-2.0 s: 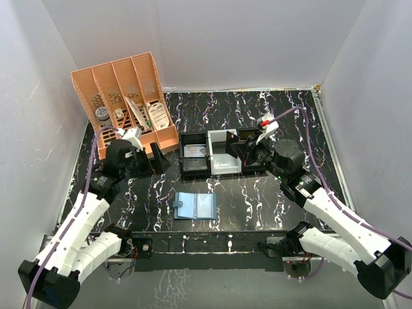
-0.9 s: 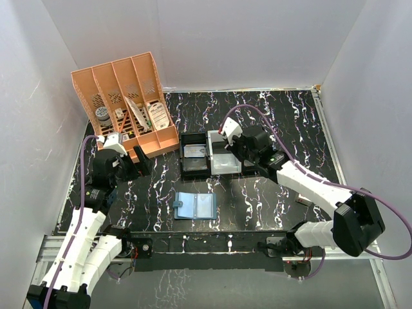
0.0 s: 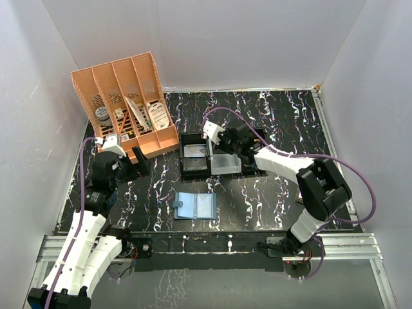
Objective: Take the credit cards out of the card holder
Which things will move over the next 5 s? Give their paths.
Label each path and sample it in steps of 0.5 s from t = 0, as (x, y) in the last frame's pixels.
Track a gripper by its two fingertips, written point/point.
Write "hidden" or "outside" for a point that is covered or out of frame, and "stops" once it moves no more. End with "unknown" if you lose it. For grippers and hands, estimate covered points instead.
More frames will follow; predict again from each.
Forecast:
robot's left gripper: (129, 162)/(151, 158) (129, 161)/(151, 158) (130, 161)/(151, 158) (130, 161)/(151, 158) (130, 161)/(152, 158) (132, 162)/(153, 159) (136, 163)/(157, 161) (157, 170)/(171, 171) (172, 198)/(185, 196) (179, 203)/(186, 201) (176, 206)/(186, 204)
robot's right gripper: (222, 140)/(222, 140) (223, 139)/(223, 139) (222, 142)/(223, 139) (222, 146)/(224, 141) (221, 146)/(224, 139) (221, 146)/(224, 139) (220, 147)/(223, 139) (214, 132)/(222, 129) (205, 173)/(210, 173) (207, 185)/(210, 187) (204, 193)/(208, 194)

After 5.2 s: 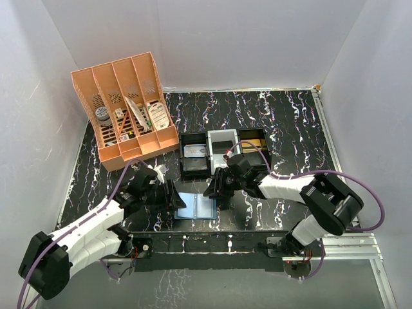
robot's left gripper: (178, 207)/(186, 205) (177, 211)/(185, 210) (179, 208)/(185, 207) (182, 209)/(185, 209) (184, 211)/(184, 211) (190, 211)/(190, 211) (184, 213)/(190, 213) (177, 204)/(194, 204) (173, 198)/(187, 198) (177, 205)/(185, 206) (177, 205)/(184, 206)
robot's right gripper: (204, 194)/(208, 196) (205, 196)/(208, 198) (204, 196)/(208, 198) (204, 196)/(208, 198) (204, 197)/(208, 198) (204, 197)/(208, 198) (208, 194)/(214, 196) (209, 200)/(213, 201) (209, 202)/(212, 203) (209, 196)/(213, 198) (205, 202)/(209, 202)

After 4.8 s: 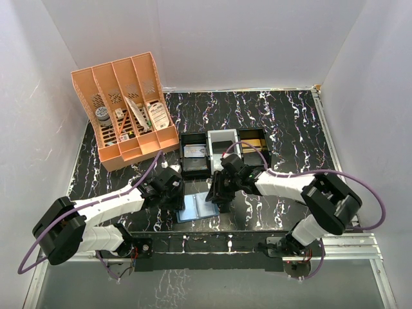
robot's left gripper: (177, 205)/(185, 206) (177, 206)/(182, 206) (177, 206)/(182, 206) (178, 206)/(182, 206) (174, 201)/(183, 201) (169, 194)/(183, 195) (177, 201)/(183, 201) (171, 198)/(178, 197) (161, 194)/(176, 191) (168, 201)/(184, 200) (169, 205)/(179, 204)
robot's right gripper: (207, 200)/(211, 201) (205, 203)/(207, 203) (205, 201)/(205, 201) (202, 199)/(203, 199) (205, 200)/(206, 200) (201, 199)/(203, 199) (199, 198)/(200, 199) (194, 196)/(195, 196) (187, 191)/(190, 192) (203, 198)/(208, 199) (203, 200)/(206, 201)

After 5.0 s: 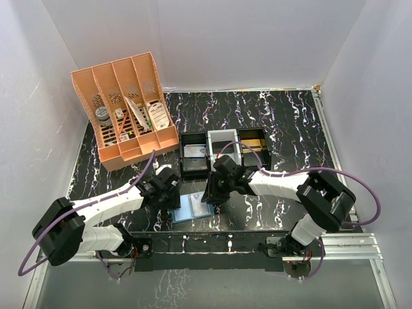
blue card holder: (192, 207) (192, 207) (192, 207) (193, 206) (201, 205) stops
robot's left gripper: (169, 205)/(179, 204) (171, 204)/(179, 204) (174, 204)/(179, 204) (175, 204)/(180, 204) (181, 204)/(186, 204) (174, 199)/(181, 199) (183, 194)/(193, 194) (195, 205)/(208, 205) (190, 208)/(200, 206) (187, 206)/(194, 205) (186, 207)/(190, 207)
robot's right gripper: (203, 200)/(207, 201) (202, 201)/(206, 202) (201, 202)/(203, 203) (197, 199)/(199, 199) (192, 200)/(194, 200) (193, 195)/(196, 196) (198, 190)/(204, 191) (201, 173)/(218, 180) (200, 185)/(211, 191) (199, 191)/(204, 193) (195, 198)/(199, 199)

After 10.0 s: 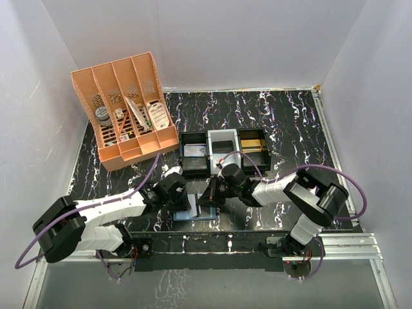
silver card with black stripe: (193, 205) (196, 205) (196, 205) (199, 200) (208, 186) (209, 171) (197, 159) (190, 152) hidden hidden hidden
robot's left gripper: (188, 207)/(191, 206) (192, 208)/(192, 208) (192, 208)/(193, 208) (186, 207)/(188, 207) (197, 197)/(202, 197) (191, 204)/(197, 204) (173, 191)/(190, 189) (142, 173)/(161, 167) (134, 168)/(154, 163) stops
robot's right gripper: (196, 203)/(196, 203) (196, 203)/(198, 204) (197, 205)/(197, 205) (200, 200)/(200, 200) (209, 185)/(209, 185) (215, 172)/(215, 172) (203, 157)/(203, 157) (191, 147)/(191, 147) (195, 147)/(195, 147) (195, 145)/(195, 145) (195, 150)/(195, 144)

